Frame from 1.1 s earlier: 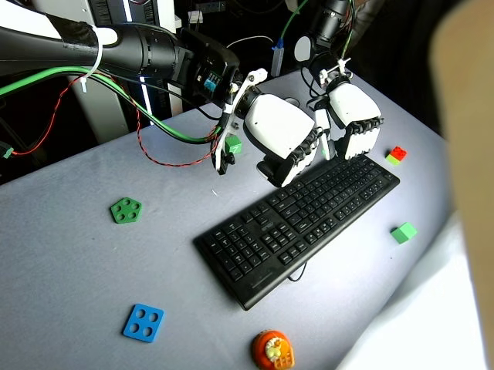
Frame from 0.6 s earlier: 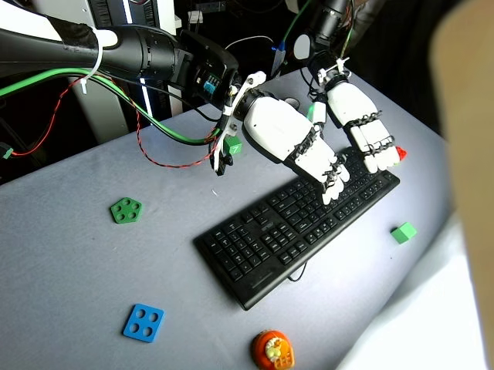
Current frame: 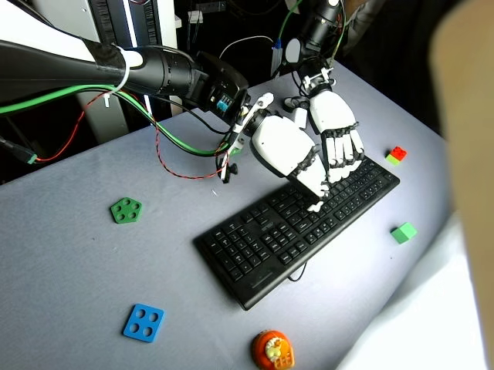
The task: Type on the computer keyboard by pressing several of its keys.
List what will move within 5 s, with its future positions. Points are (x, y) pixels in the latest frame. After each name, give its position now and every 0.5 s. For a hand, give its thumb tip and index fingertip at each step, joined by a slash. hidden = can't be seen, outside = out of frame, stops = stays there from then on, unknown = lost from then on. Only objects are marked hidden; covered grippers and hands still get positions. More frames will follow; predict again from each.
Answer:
left white robot hand: (303, 173)/(323, 197) (306, 177)/(322, 200) (306, 178)/(323, 203) (305, 181)/(322, 205) (303, 183)/(320, 208) (300, 185)/(317, 210) (294, 186)/(313, 211) (289, 186)/(309, 211) (283, 187)/(305, 212) (278, 188)/(299, 212) (272, 186)/(285, 205)
right white robot hand: (299, 150)/(331, 182) (302, 157)/(336, 183) (308, 159)/(337, 183) (310, 161)/(339, 184) (312, 163)/(342, 184) (315, 165)/(345, 184) (320, 168)/(354, 186) (324, 170)/(362, 187) (327, 170)/(369, 188) (328, 163)/(369, 183) (341, 156)/(370, 167)

